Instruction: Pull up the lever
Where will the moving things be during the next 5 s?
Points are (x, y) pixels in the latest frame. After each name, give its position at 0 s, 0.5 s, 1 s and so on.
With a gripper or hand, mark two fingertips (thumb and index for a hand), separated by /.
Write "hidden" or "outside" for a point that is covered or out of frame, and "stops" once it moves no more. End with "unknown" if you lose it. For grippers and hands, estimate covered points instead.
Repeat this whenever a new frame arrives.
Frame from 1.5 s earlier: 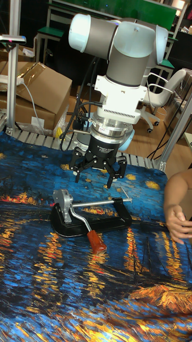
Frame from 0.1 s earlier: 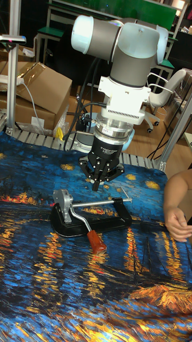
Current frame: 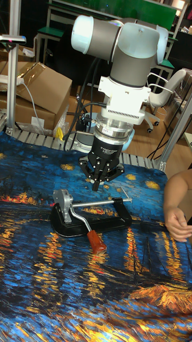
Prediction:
black two-finger gripper: (94, 190)/(96, 191) (93, 190)/(96, 191) (93, 191)/(96, 191) (95, 192)/(97, 192) (97, 193)/(100, 194) (100, 195)/(103, 195) (93, 196)/(106, 196) (90, 195)/(105, 193) (90, 200)/(106, 198) (92, 216)/(109, 214) (91, 232)/(108, 229)
human hand: (185, 226)/(191, 230) (185, 226)/(191, 230) (185, 226)/(191, 230) (185, 227)/(191, 230) outside outside outside outside (169, 242)/(164, 237) (170, 243)/(165, 237) (140, 222)/(127, 215)

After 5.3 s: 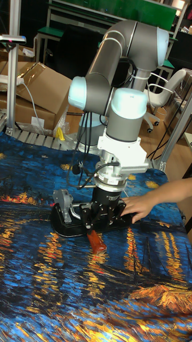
metal lever with red-brown handle: (88, 227) (88, 227) (88, 227) (88, 227) (87, 227) (86, 225) (86, 220) (87, 217) stops
black two-finger gripper: (89, 235)/(107, 232) (89, 237)/(105, 233) (88, 240)/(104, 236) (89, 246)/(104, 243) (89, 249)/(103, 246) (87, 248)/(100, 244) (86, 238)/(100, 236) (87, 225)/(97, 224) (87, 211)/(90, 211) (88, 214)/(93, 214) (88, 222)/(99, 220)

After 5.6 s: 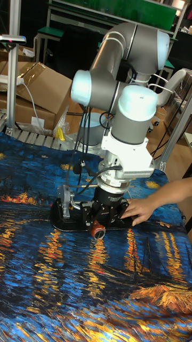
metal lever with red-brown handle: (88, 216) (88, 216) (88, 216) (87, 211) (86, 204) (86, 198) (86, 193) stops
black C-clamp: (91, 215) (91, 215) (91, 214) (90, 213) (90, 211) (90, 210) (89, 209) stops
black two-finger gripper: (89, 231)/(105, 228) (89, 237)/(104, 234) (89, 238)/(103, 236) (88, 228)/(103, 227) (88, 217)/(103, 216) (86, 207)/(101, 207) (85, 199)/(100, 200) (85, 198)/(100, 199) (85, 197)/(100, 197) (85, 193)/(100, 192) (89, 181)/(100, 182)
human hand: (133, 225)/(119, 218) (133, 225)/(119, 218) (133, 225)/(118, 218) (132, 225)/(118, 217) (132, 224)/(117, 217) (131, 223)/(117, 216) (130, 223)/(116, 215) stops

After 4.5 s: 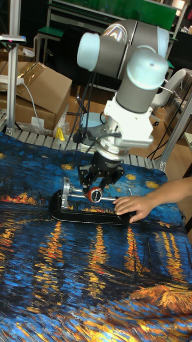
black two-finger gripper: (85, 193)/(100, 192) (89, 181)/(100, 182) (101, 179)/(107, 180) (112, 180)/(114, 180) (110, 181)/(113, 181) (108, 182)/(111, 182) (108, 190)/(110, 190) (104, 206)/(106, 207) (98, 215)/(101, 215) (92, 215)/(95, 215) (91, 209)/(94, 209)

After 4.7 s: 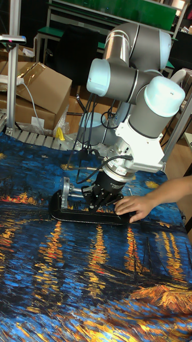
metal lever with red-brown handle: (87, 193) (87, 188) (87, 183) (87, 179) (86, 174) (86, 170) (86, 168) (86, 165) (86, 164) (85, 162) (85, 161)
black two-finger gripper: (91, 214)/(93, 214) (91, 205)/(94, 206) (92, 197)/(94, 197) (92, 190)/(94, 190) (92, 181)/(94, 181) (92, 174)/(94, 174) (92, 168)/(95, 169) (93, 163)/(95, 164) (92, 160)/(95, 160) (92, 156)/(94, 156) (92, 155)/(95, 155)

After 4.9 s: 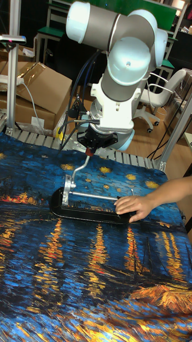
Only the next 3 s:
black two-finger gripper: (92, 153)/(94, 153) (94, 162)/(97, 163) (97, 172)/(100, 172) (100, 183)/(102, 183) (98, 193)/(100, 193) (98, 199)/(100, 199) (98, 199)/(101, 200)

